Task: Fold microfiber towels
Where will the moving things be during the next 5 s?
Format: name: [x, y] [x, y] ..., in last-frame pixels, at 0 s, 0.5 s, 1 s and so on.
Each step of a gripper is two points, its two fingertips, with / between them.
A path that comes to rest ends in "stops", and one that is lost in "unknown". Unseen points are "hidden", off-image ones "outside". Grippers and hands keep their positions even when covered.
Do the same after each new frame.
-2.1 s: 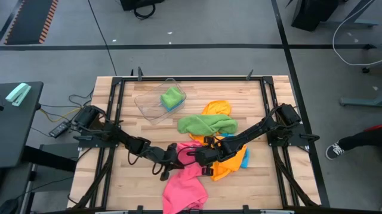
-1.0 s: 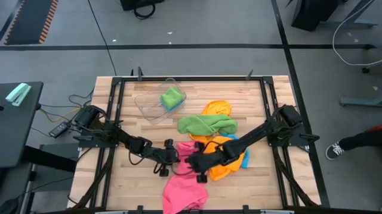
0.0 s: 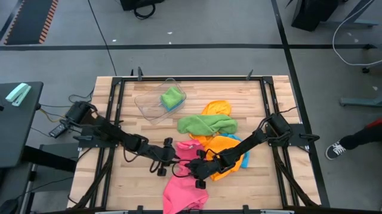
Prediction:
robot's left gripper: [180, 159]/[179, 163] [183, 165]/[183, 168] [183, 165]/[182, 169] [179, 172]/[178, 176] [182, 175]/[181, 178] [182, 154]/[182, 156] [178, 142]/[177, 148] [177, 137]/[176, 143] [178, 142]/[178, 142] [180, 140]/[180, 146] [182, 147]/[182, 147]
robot's right gripper: [190, 174]/[190, 169] [189, 174]/[189, 169] [185, 177]/[186, 170] [190, 170]/[191, 161] [197, 165]/[198, 157] stops

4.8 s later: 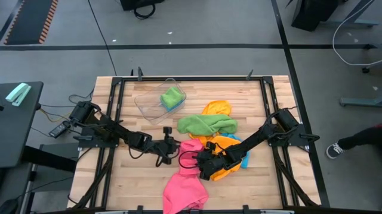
robot's left gripper: [181, 143]/[181, 145] [182, 147]/[182, 147] [178, 146]/[178, 146] [178, 141]/[178, 141] [179, 133]/[178, 134] [181, 124]/[179, 127] [183, 144]/[179, 149] [190, 139]/[188, 144] [190, 147]/[189, 148] [188, 155]/[186, 159] [189, 151]/[187, 155]

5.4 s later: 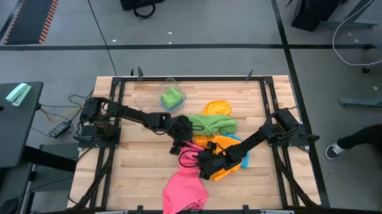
robot's left gripper: [193, 143]/[192, 147] [193, 139]/[192, 142] [193, 143]/[191, 149] [195, 141]/[195, 146] [194, 145]/[193, 149] [192, 146]/[192, 146] [195, 139]/[195, 139] [196, 132]/[196, 133] [198, 134]/[196, 139] [191, 152]/[189, 158] [193, 151]/[191, 158]

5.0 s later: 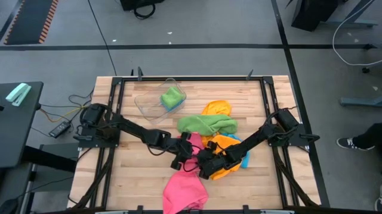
robot's left gripper: [193, 151]/[191, 158] [195, 145]/[194, 149] [196, 141]/[196, 142] [197, 131]/[197, 132] [199, 128]/[197, 133] [182, 138]/[179, 144] [179, 132]/[177, 136] [183, 131]/[181, 136] [194, 130]/[193, 135] [196, 129]/[195, 134] [196, 132]/[196, 132]

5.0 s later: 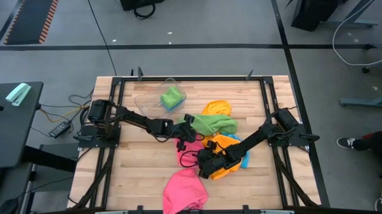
robot's left gripper: [196, 132]/[196, 132] [198, 129]/[198, 130] [196, 131]/[194, 137] [187, 149]/[184, 155] [184, 154]/[182, 159] [184, 152]/[182, 157] [181, 152]/[180, 156] [178, 153]/[177, 156] [176, 154]/[175, 158] [175, 154]/[174, 157] [173, 152]/[172, 154]

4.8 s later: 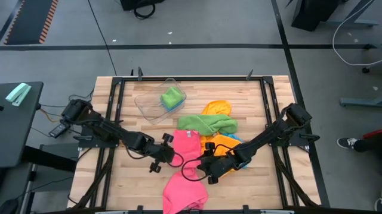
robot's left gripper: [173, 154]/[172, 157] [171, 148]/[171, 150] [172, 146]/[171, 148] [172, 146]/[172, 149] [172, 146]/[172, 149] [171, 146]/[171, 148] [168, 145]/[168, 146] stops
robot's right gripper: [198, 168]/[197, 159] [193, 146]/[196, 138] [194, 136]/[198, 129] [196, 135]/[199, 129] [196, 133]/[197, 131] [194, 131]/[195, 130] [192, 130]/[192, 128] [193, 138]/[192, 137] [194, 148]/[194, 147] [194, 156]/[193, 155] [195, 162]/[194, 161]

